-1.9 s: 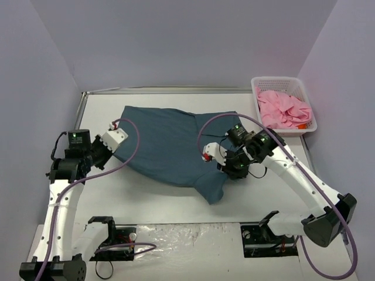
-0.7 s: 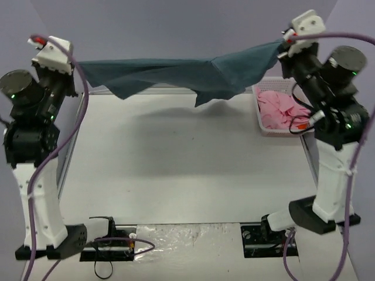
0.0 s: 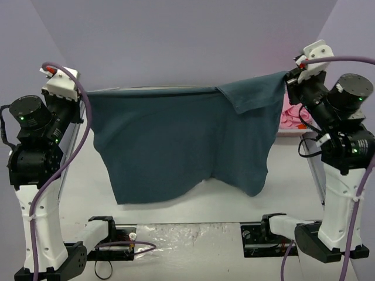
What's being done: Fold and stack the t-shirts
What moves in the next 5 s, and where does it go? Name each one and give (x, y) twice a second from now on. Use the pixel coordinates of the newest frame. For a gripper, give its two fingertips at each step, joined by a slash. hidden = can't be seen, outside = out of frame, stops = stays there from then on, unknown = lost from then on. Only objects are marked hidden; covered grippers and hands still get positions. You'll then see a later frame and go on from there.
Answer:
dark teal t-shirt: (187, 138) (187, 123) (187, 66) (194, 139) (200, 152) (200, 152) (200, 152) (199, 151) (196, 148) (193, 144) (193, 142)
robot's left gripper: (80, 95)/(80, 95) (109, 90)/(109, 90) (85, 56)/(85, 56) (95, 149)/(105, 157) (107, 141)/(116, 149) (138, 131)/(138, 131) (148, 129)/(148, 129) (148, 129)/(148, 129) (140, 124)/(140, 124) (135, 116)/(135, 116) (132, 113)/(132, 113)
robot's right gripper: (282, 70)/(282, 70) (248, 75)/(248, 75) (275, 40)/(275, 40) (259, 145)/(266, 139) (248, 143)/(257, 133) (239, 132)/(239, 132) (239, 125)/(239, 125) (233, 128)/(233, 128) (229, 121)/(229, 121) (220, 118)/(220, 118) (218, 114)/(218, 114)

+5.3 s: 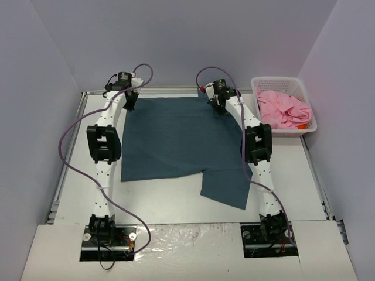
robot's left gripper: (130, 109)/(131, 109) (119, 118)/(122, 120) (112, 164)/(117, 170) (118, 178)/(121, 185) (119, 180)/(121, 187) (121, 177)/(123, 184) (121, 174)/(124, 180) (123, 178)/(123, 178) (126, 167)/(126, 167) (117, 156)/(117, 156) (116, 155)/(116, 155)
robot's right gripper: (221, 113)/(221, 113) (231, 117)/(232, 116) (241, 146)/(243, 144) (246, 147)/(248, 146) (247, 148)/(250, 146) (246, 148)/(249, 146) (246, 148)/(249, 146) (246, 149)/(249, 148) (236, 171)/(237, 169) (237, 179)/(238, 176) (224, 199)/(223, 195)

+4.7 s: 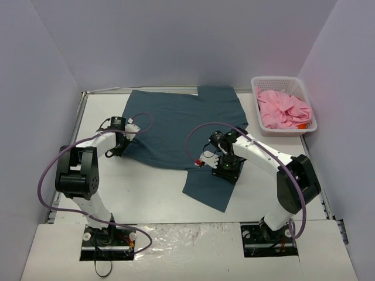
dark teal t-shirt: (190, 138) (190, 138) (190, 138) (190, 138) (190, 138) (190, 136) (188, 135) (188, 137) (187, 137) (187, 133) (187, 130)
robot's left gripper: (115, 154)/(115, 154) (116, 156)/(116, 156) (116, 157)/(116, 157) (117, 157)/(117, 157) (117, 157)/(117, 157) (117, 157)/(117, 157) (116, 163)/(116, 163) (114, 166)/(114, 166) (114, 166)/(114, 166) (113, 159)/(113, 159) (114, 156)/(114, 156)
robot's right gripper: (233, 185)/(234, 182) (223, 208)/(223, 203) (224, 214)/(224, 208) (224, 214)/(224, 208) (225, 209)/(225, 207) (221, 205)/(221, 205) (234, 192)/(234, 192) (239, 191)/(239, 191) (239, 174)/(239, 174) (235, 152)/(235, 152) (233, 135)/(233, 135)

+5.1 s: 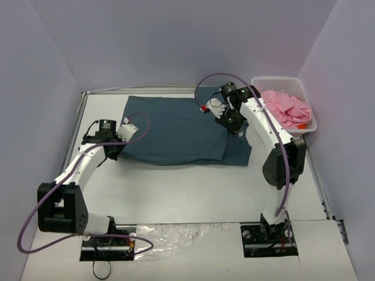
robot's left gripper: (114, 155)/(114, 155) (115, 150)/(115, 150) (116, 151)/(116, 151) (115, 148)/(116, 148) (116, 149)/(116, 149) (112, 147)/(115, 149) (100, 135)/(106, 140) (100, 148)/(108, 152) (101, 150)/(109, 154) stops
robot's right gripper: (233, 134)/(233, 134) (231, 131)/(231, 131) (230, 130)/(230, 130) (229, 126)/(229, 126) (228, 127)/(228, 127) (225, 130)/(229, 125) (227, 134)/(231, 128) (214, 145)/(217, 139) (210, 149)/(213, 144) (213, 150)/(215, 146) (215, 148)/(215, 148)

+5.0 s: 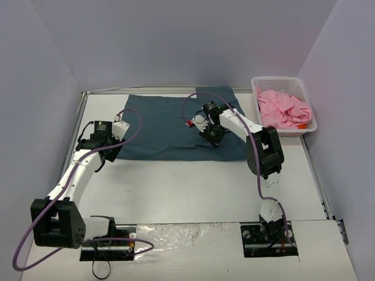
robot's right gripper: (215, 148)/(215, 148) (214, 150)/(216, 148) (215, 149)/(215, 149) (214, 151)/(216, 147) (212, 149)/(214, 145) (213, 150)/(214, 148) (213, 150)/(214, 148) (213, 149)/(214, 147) (214, 148)/(214, 147) (215, 145)/(215, 145) (213, 138)/(213, 138)

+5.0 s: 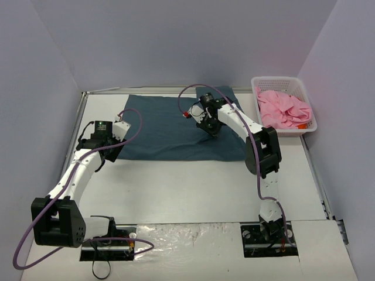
robot's left gripper: (104, 152)/(111, 156) (104, 152)/(111, 156) (104, 154)/(111, 158) (104, 154)/(111, 158) (104, 155)/(112, 159) (104, 155)/(112, 159) (104, 155)/(112, 159) (104, 155)/(112, 159) (104, 155)/(112, 159) (105, 155)/(112, 159) (111, 156)/(117, 160)
robot's right gripper: (212, 137)/(212, 137) (209, 137)/(209, 137) (208, 135)/(208, 135) (204, 135)/(204, 135) (201, 132)/(201, 132) (199, 135)/(199, 135) (197, 134)/(197, 134) (196, 133)/(196, 133) (193, 133)/(194, 129) (193, 131)/(195, 125) (214, 138)/(218, 131)

